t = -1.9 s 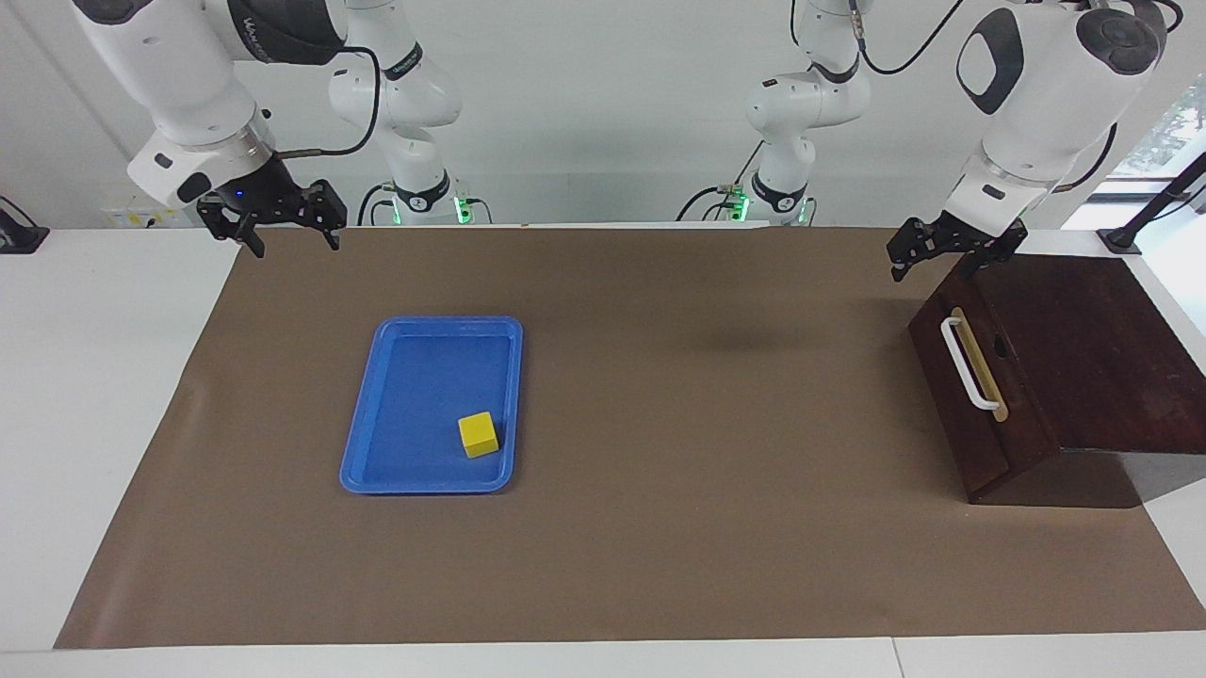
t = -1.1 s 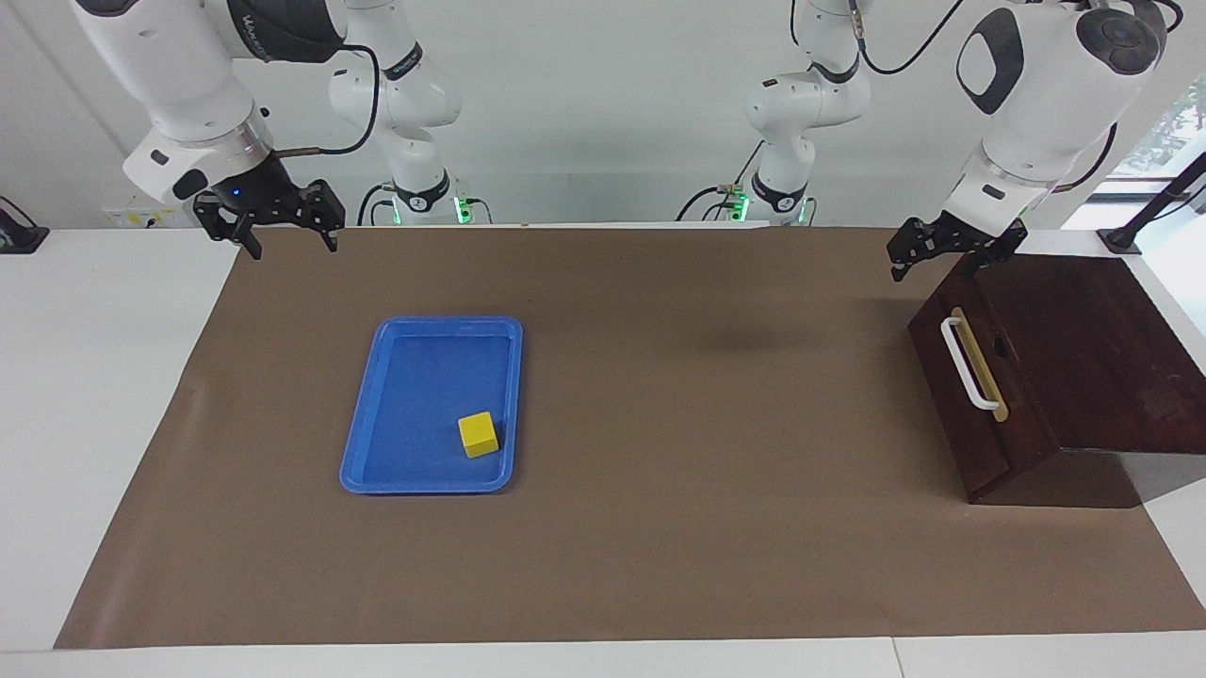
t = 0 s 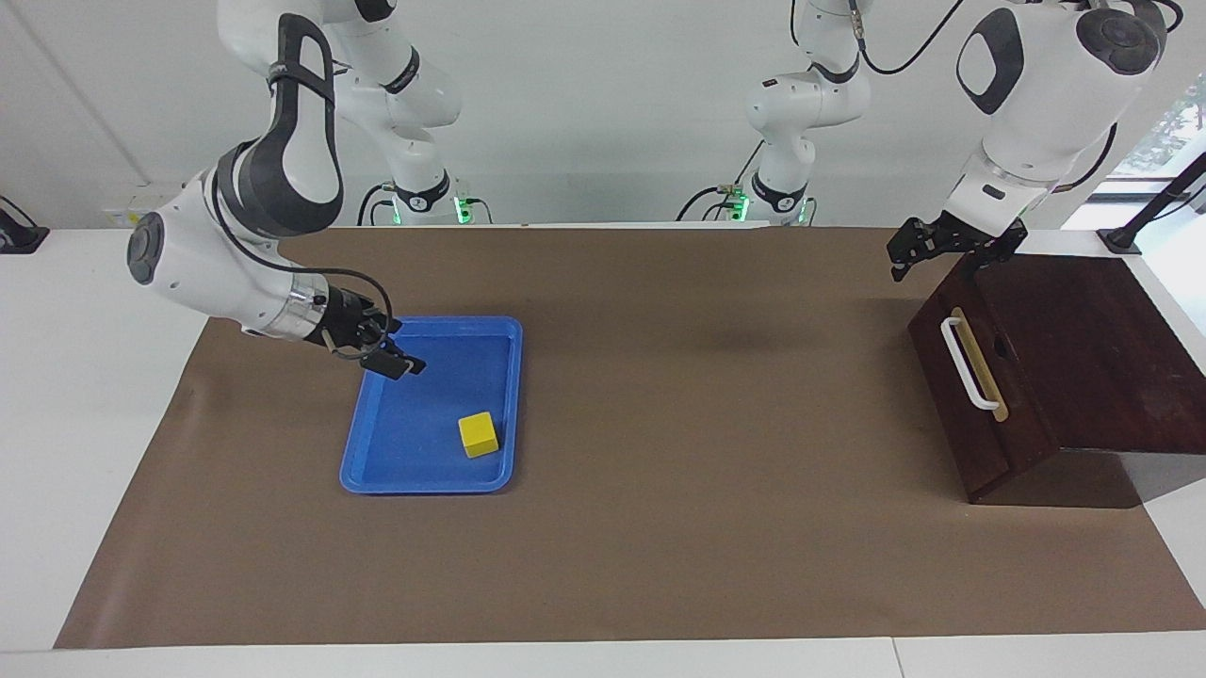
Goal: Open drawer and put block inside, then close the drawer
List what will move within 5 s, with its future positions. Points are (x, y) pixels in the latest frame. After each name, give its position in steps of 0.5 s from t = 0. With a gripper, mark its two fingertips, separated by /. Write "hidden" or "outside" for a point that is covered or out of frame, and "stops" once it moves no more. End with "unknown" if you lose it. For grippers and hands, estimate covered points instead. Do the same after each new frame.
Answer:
yellow block: (479, 435) (479, 435) (479, 435) (479, 435) (479, 435) (479, 435) (479, 435) (477, 435) (478, 410) (505, 362) (524, 347)
wooden drawer with white handle: (1035, 367) (1035, 367) (1035, 367) (1035, 367) (1035, 367) (1035, 367) (1024, 367) (994, 367) (974, 367) (968, 367) (961, 367)
robot's left gripper: (899, 277)/(961, 275) (889, 280)/(953, 279) (894, 330)/(960, 320) (913, 372)/(977, 360) (911, 384)/(972, 375) (911, 384)/(972, 375) (902, 384)/(963, 376) (865, 383)/(925, 378) (841, 381)/(900, 377) (838, 380)/(897, 376) (833, 373)/(892, 370)
robot's right gripper: (396, 328)/(419, 364) (434, 374)/(448, 418) (443, 410)/(454, 457) (465, 415)/(478, 463) (464, 416)/(478, 463) (464, 415)/(479, 460) (466, 416)/(480, 458) (472, 425)/(481, 452) (470, 402)/(476, 432) (501, 344)/(507, 375) (518, 331)/(525, 362)

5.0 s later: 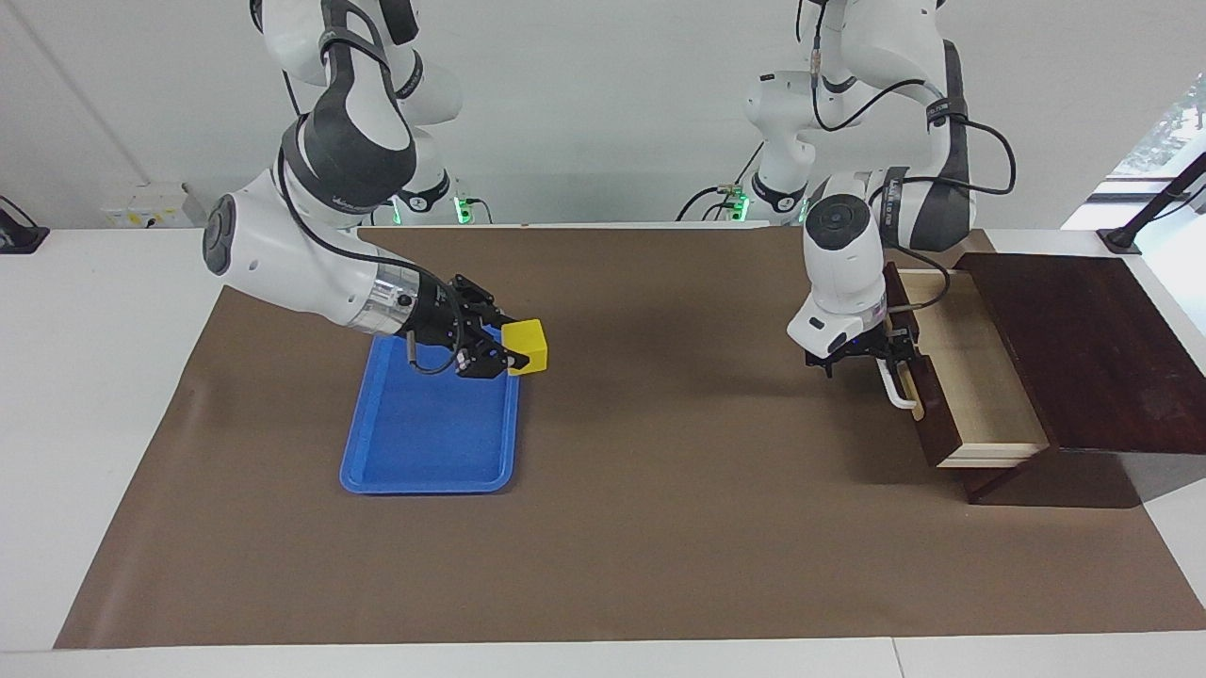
yellow block: (524, 347) (528, 346) (581, 337) (645, 320) (652, 320) (674, 318) (690, 316) stops
robot's left gripper: (833, 374)/(892, 370) (832, 337)/(897, 333) (764, 311)/(822, 293) (739, 331)/(752, 284) (741, 341)/(726, 290) (719, 336)/(706, 285) (709, 335)/(697, 285) (702, 339)/(691, 295) (702, 337)/(695, 305) stops
robot's right gripper: (518, 331)/(525, 362) (518, 331)/(525, 361) (570, 322)/(577, 353) (636, 305)/(643, 336) (646, 305)/(653, 335) (685, 299)/(690, 330) stops

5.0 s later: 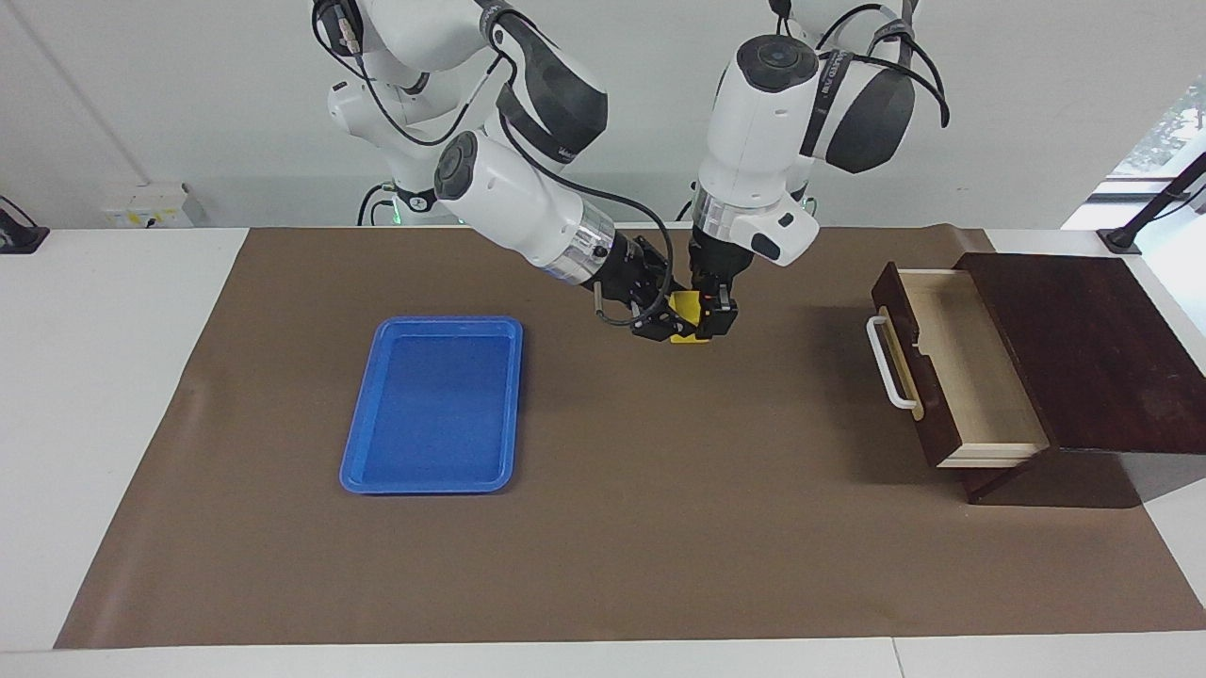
yellow block: (690, 316) (690, 316) (718, 323) (842, 338) (958, 347) (961, 347) (949, 348) stops
robot's left gripper: (705, 337)/(698, 308) (703, 337)/(696, 308) (719, 339)/(712, 310) (863, 369)/(857, 337) (1001, 367)/(992, 336) (973, 366)/(964, 337) (966, 369)/(953, 341) (961, 372)/(948, 345) (954, 375)/(941, 348) (958, 377)/(940, 340) (978, 365)/(953, 318)
robot's right gripper: (685, 300)/(690, 330) (676, 288)/(680, 342) (534, 334)/(528, 393) (419, 316)/(455, 346) (322, 304)/(386, 307) (264, 221)/(336, 214) (271, 222)/(339, 219) (272, 246)/(339, 243) (259, 243)/(327, 242) stops

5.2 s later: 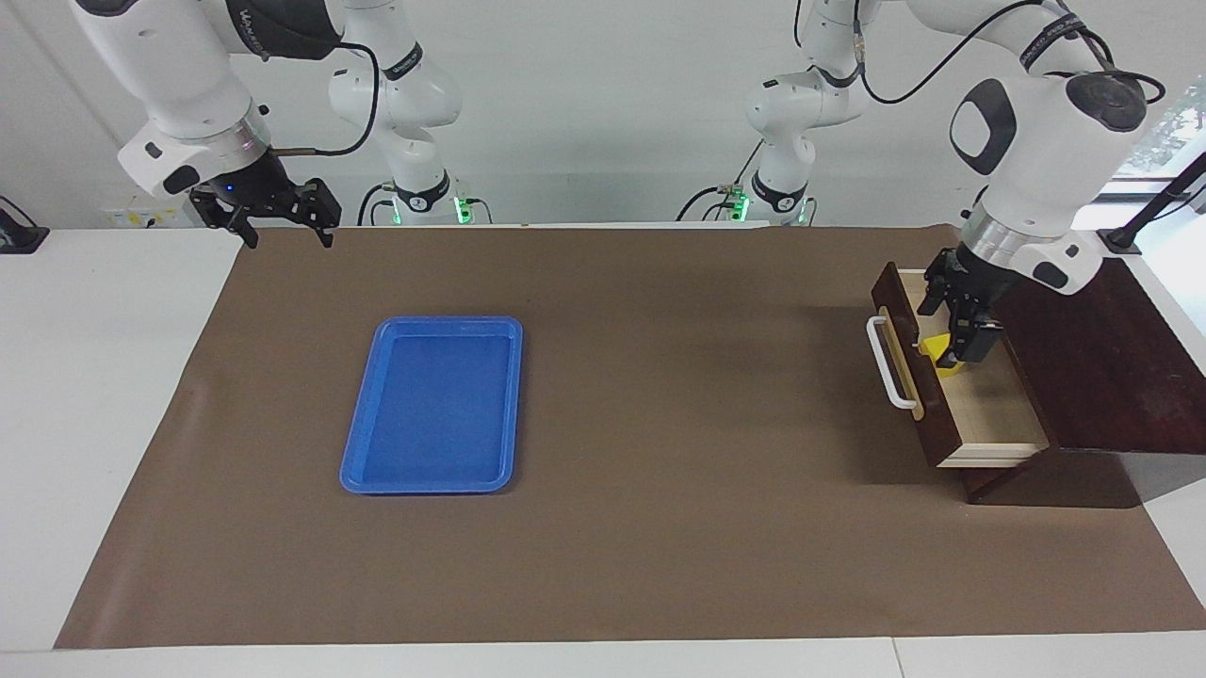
yellow block: (942, 354) (944, 354) (958, 353) (978, 351) hidden hidden hidden hidden hidden hidden hidden
wooden drawer with white handle: (961, 367) (961, 367) (978, 367) (1003, 367) (1026, 367) stops
robot's left gripper: (949, 364)/(929, 316) (898, 383)/(883, 335) (922, 387)/(905, 340) (966, 386)/(944, 340) (1002, 382)/(977, 336) (1009, 380)/(985, 334) (1005, 370)/(987, 323) (947, 340)/(969, 302) (928, 325)/(975, 304) (900, 317)/(954, 303) (913, 307)/(971, 297)

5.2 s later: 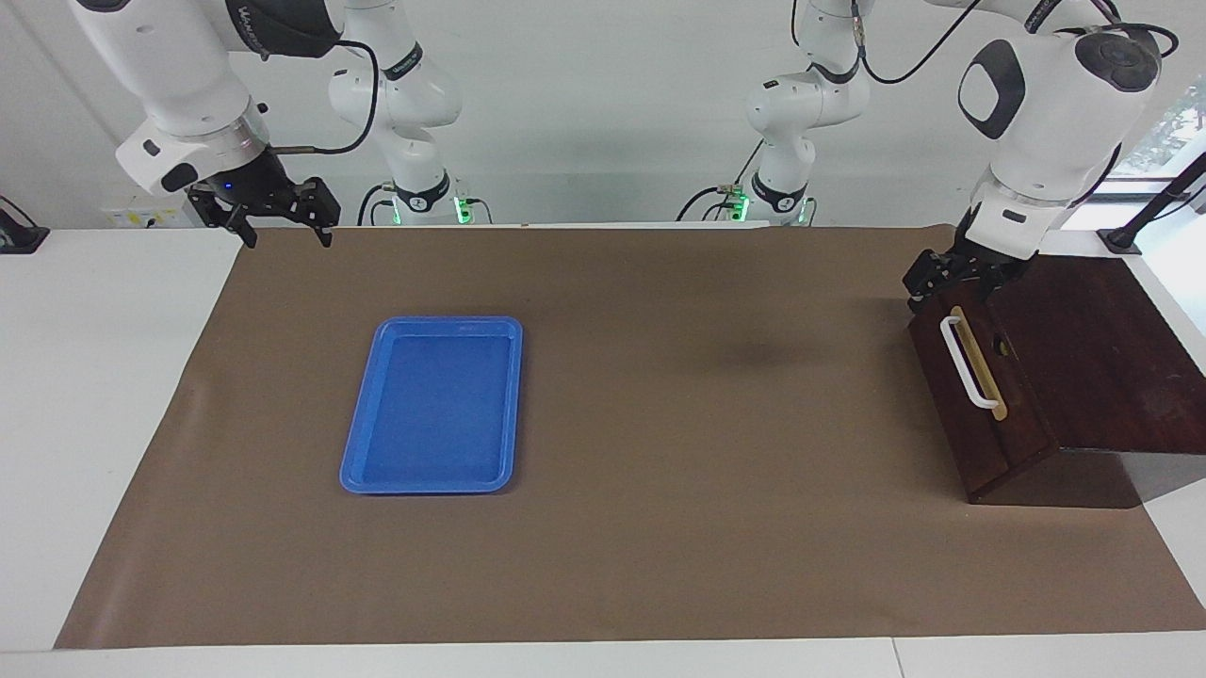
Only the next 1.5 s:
robot's left gripper: (917, 308)/(975, 299) (921, 297)/(979, 288) (920, 287)/(978, 279) (902, 283)/(960, 278)

